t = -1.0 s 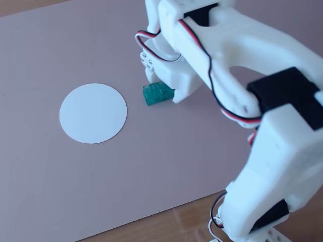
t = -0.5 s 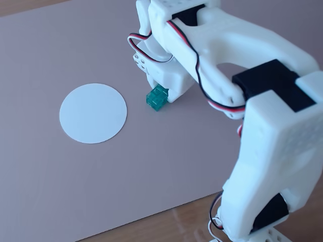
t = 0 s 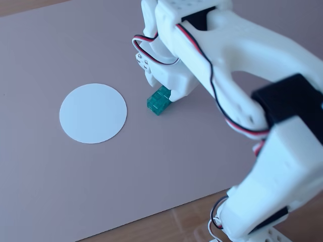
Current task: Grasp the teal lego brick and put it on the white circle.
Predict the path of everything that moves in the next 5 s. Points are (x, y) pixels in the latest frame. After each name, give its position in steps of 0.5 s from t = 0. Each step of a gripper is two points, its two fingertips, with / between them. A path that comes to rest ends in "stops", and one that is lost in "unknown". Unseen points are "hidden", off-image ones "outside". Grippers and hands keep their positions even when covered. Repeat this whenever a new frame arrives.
teal lego brick: (163, 98) (163, 98) (163, 98) (163, 98) (161, 98) (147, 87) (120, 62) (101, 95) (96, 115) (95, 117) (95, 117)
gripper: (170, 99)/(157, 87) (183, 81)/(166, 61) (207, 80)/(207, 80) (172, 78)/(149, 53) (172, 106)/(148, 88) (174, 103)/(168, 97) (139, 53)/(132, 43) (104, 101)/(96, 96) (103, 117)/(73, 102) (105, 55)/(102, 52) (204, 48)/(204, 48)

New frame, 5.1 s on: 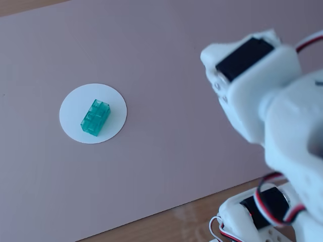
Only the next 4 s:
gripper: (207, 60)/(207, 60) (206, 94)/(206, 94) (200, 113)/(200, 113) (199, 119)/(199, 119) stops

